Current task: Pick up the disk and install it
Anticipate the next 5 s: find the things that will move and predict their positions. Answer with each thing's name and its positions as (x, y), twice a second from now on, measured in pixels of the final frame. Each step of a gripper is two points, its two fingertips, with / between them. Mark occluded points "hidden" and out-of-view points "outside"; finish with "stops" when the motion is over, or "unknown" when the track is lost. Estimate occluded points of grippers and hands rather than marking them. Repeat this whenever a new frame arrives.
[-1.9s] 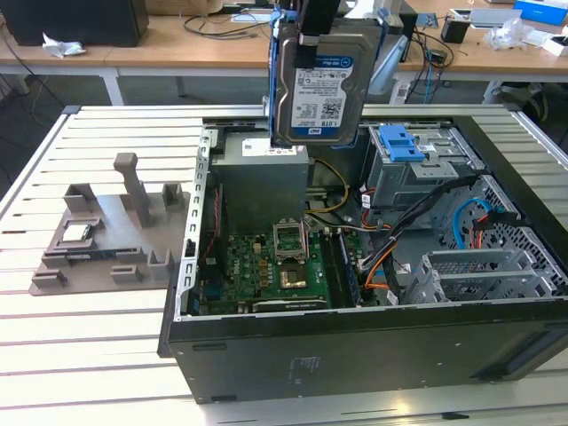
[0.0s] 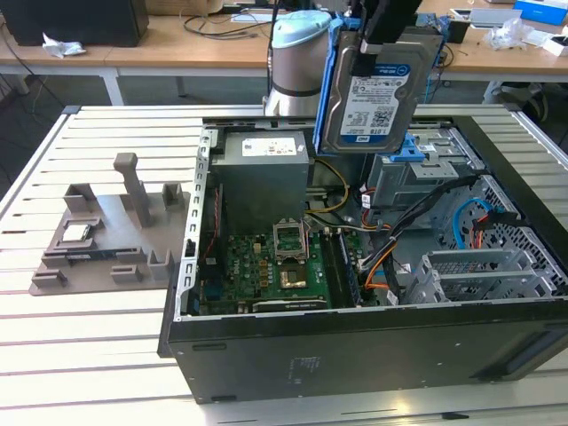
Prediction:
hard drive in blue caddy: (376, 88) (385, 93) (395, 97) (404, 102) (409, 111) (415, 120) (419, 126) (422, 130) (425, 135) (428, 139) (432, 148)
gripper: (351, 63)/(356, 76) (370, 64)/(376, 77) (374, 70)/(381, 83) (378, 76)/(385, 90) (383, 86)/(391, 102) (386, 93)/(395, 109) (388, 97)/(397, 114) (390, 101)/(399, 118) (391, 104)/(400, 121) (395, 112)/(404, 130) (399, 120)/(409, 140)

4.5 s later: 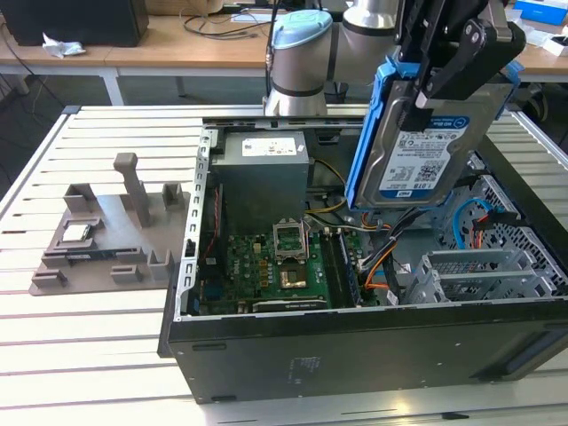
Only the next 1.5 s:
hard drive in blue caddy: (428, 139) (432, 148) (437, 156) (442, 164)
gripper: (395, 112)/(404, 130) (399, 120)/(409, 140) (404, 131)/(414, 152) (406, 137)/(417, 158)

